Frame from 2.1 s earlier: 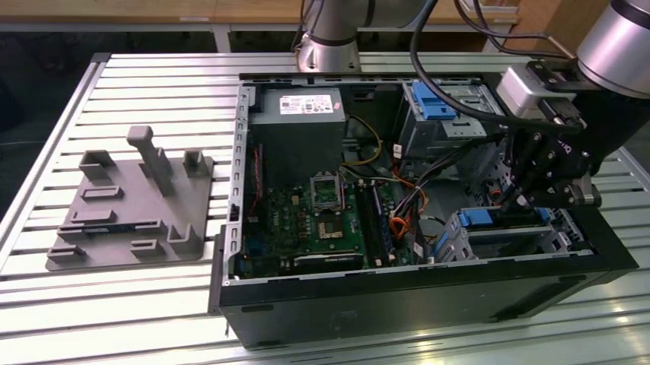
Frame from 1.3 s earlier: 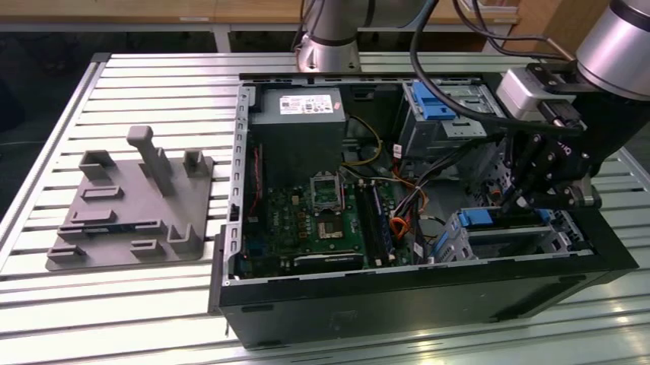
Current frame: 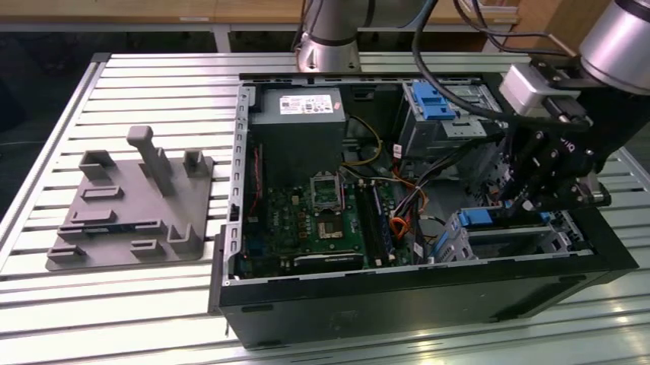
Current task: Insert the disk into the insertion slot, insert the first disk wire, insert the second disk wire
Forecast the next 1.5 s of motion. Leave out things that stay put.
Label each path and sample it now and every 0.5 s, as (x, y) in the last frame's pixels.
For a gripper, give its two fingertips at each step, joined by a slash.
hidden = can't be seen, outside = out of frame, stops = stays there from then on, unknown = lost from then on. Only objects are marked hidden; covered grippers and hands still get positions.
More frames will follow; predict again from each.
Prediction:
gripper: (506, 203)/(512, 213) (512, 189)/(523, 205) stops

